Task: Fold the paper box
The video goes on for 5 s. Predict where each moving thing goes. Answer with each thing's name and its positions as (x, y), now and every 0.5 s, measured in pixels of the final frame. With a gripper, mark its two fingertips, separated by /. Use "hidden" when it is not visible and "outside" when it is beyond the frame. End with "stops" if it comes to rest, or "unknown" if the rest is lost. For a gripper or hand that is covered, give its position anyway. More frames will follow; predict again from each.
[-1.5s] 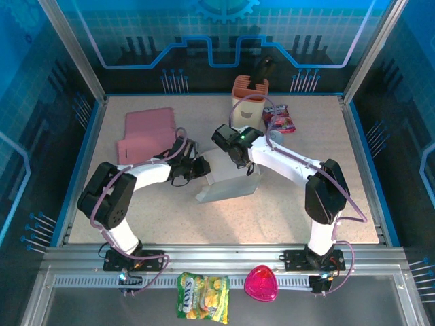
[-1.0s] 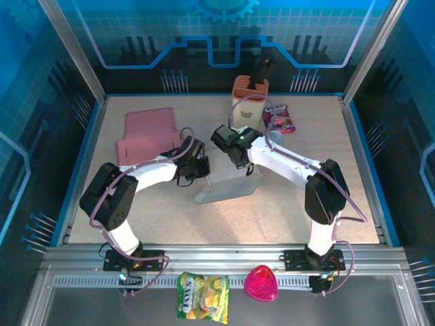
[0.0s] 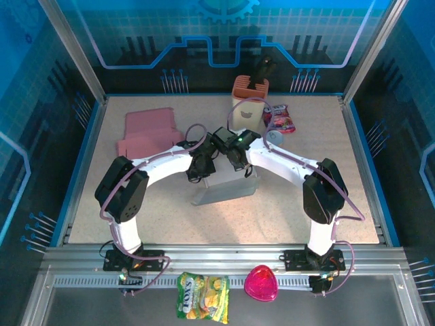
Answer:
white paper box: (226, 177) (224, 179) (223, 180) (223, 181) (224, 182) (225, 183) (226, 183) (227, 183) (231, 180) (241, 173) (240, 174)
robot's left gripper: (203, 174)/(203, 174) (198, 176)/(203, 175) (200, 174)/(200, 174) (198, 175)/(199, 175) (194, 171)/(203, 169) (196, 172)/(204, 170) (198, 176)/(201, 175) (200, 176)/(200, 176) (199, 164)/(210, 161) (192, 156)/(202, 152) (191, 185)/(198, 182)
robot's right gripper: (251, 158)/(251, 158) (251, 159)/(251, 159) (249, 160)/(250, 160) (248, 161)/(248, 161) (249, 161)/(249, 161) (249, 162)/(250, 162) (249, 162)/(250, 162) (250, 163)/(250, 163) (256, 164)/(256, 164) (273, 181)/(274, 181) (265, 189)/(265, 190)

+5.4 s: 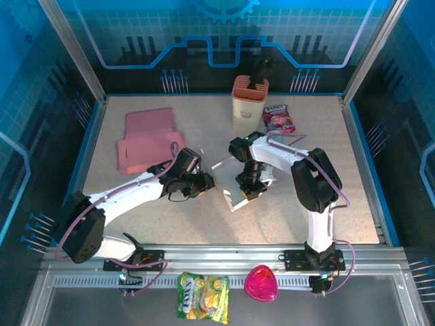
robot's left gripper: (206, 190)/(212, 186) (206, 187)/(212, 183) (206, 186)/(213, 182) (205, 185)/(212, 182) (205, 185)/(212, 182) (204, 186)/(211, 182) (189, 178)/(198, 174) (176, 188)/(186, 185) (184, 193)/(194, 191) (195, 175)/(208, 176) (195, 173)/(206, 174)
robot's right gripper: (250, 200)/(250, 201) (240, 177)/(250, 183) (207, 160)/(217, 160) (205, 166)/(213, 165) (211, 162)/(222, 161) (211, 165)/(212, 165) (229, 157)/(230, 157) (246, 152)/(246, 153) (247, 155)/(250, 161) (272, 132)/(283, 135) (263, 156)/(275, 153)

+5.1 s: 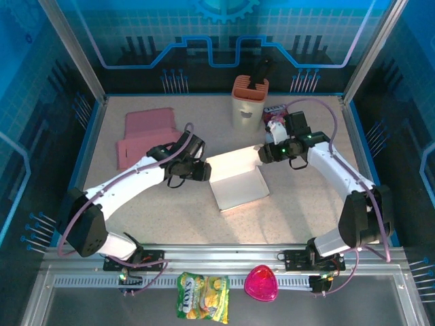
white paper box: (237, 177) (236, 177) (233, 172) (230, 167) (222, 159) (222, 158) (222, 163) (222, 170) (225, 176) (231, 176) (233, 176)
robot's left gripper: (196, 172)/(206, 174) (202, 169)/(208, 170) (204, 169)/(205, 169) (203, 160)/(203, 160) (198, 144)/(198, 144) (197, 146)/(197, 146) (199, 149)/(200, 149) (199, 160)/(199, 160) (202, 163)/(202, 163) (204, 165)/(204, 165) (205, 163)/(205, 163)
robot's right gripper: (261, 155)/(272, 152) (258, 152)/(262, 150) (257, 151)/(257, 151) (257, 147)/(257, 147) (248, 141)/(248, 141) (244, 142)/(244, 142) (246, 149)/(247, 149) (245, 156)/(247, 156) (236, 169)/(250, 165) (239, 168)/(256, 170) (258, 144)/(268, 157)

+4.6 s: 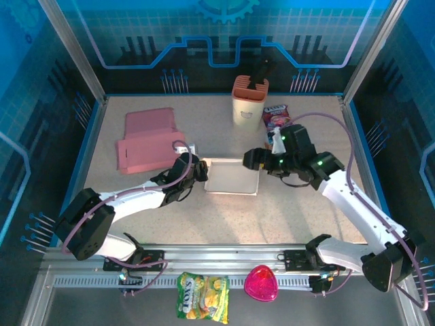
robot's left gripper: (204, 165)/(204, 165) (205, 163)/(206, 163) (206, 163)/(206, 163) (207, 163)/(207, 163) (207, 163)/(207, 163) (208, 162)/(208, 162) (208, 162)/(208, 162) (210, 162)/(210, 162) (209, 169)/(210, 169) (203, 181)/(211, 180) (193, 185)/(204, 181)
robot's right gripper: (244, 162)/(260, 166) (258, 146)/(267, 159) (256, 149)/(263, 160) (252, 156)/(259, 167) (260, 151)/(268, 163) (257, 151)/(265, 162) (252, 155)/(259, 165) (253, 165)/(257, 170) (253, 174)/(256, 177) (253, 178)/(256, 180) (254, 180)/(256, 182)

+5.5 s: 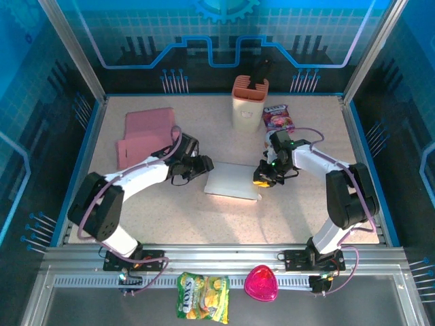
robot's left gripper: (201, 173)/(211, 168) (204, 177)/(211, 174) (205, 181)/(211, 178) (207, 180)/(210, 179) (207, 181)/(209, 180) (204, 183)/(204, 183) (202, 184)/(205, 183) (222, 172)/(230, 177) (228, 181)/(234, 196) (227, 180)/(231, 196) (229, 185)/(231, 193)
robot's right gripper: (255, 183)/(258, 184) (254, 181)/(261, 184) (255, 185)/(264, 188) (256, 187)/(259, 188) (255, 187)/(258, 187) (246, 177)/(259, 182) (239, 174)/(246, 178) (245, 169)/(249, 173) (250, 174)/(254, 180) (251, 177)/(254, 184) (252, 180)/(256, 192)

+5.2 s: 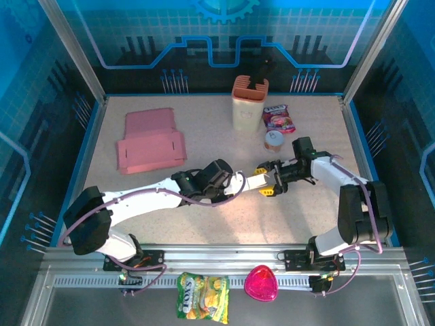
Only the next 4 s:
white paper box: (239, 185) (236, 183) (228, 187) stops
robot's left gripper: (230, 185)/(232, 192) (230, 184)/(232, 189) (221, 186)/(224, 192) (218, 185)/(222, 191) (217, 184)/(222, 191) (217, 183)/(222, 191) (219, 184)/(225, 191) stops
robot's right gripper: (254, 175)/(259, 190) (265, 163)/(270, 178) (249, 170)/(258, 181) (246, 170)/(254, 180) (243, 173)/(251, 183) (239, 169)/(247, 180) (239, 172)/(246, 181) stops

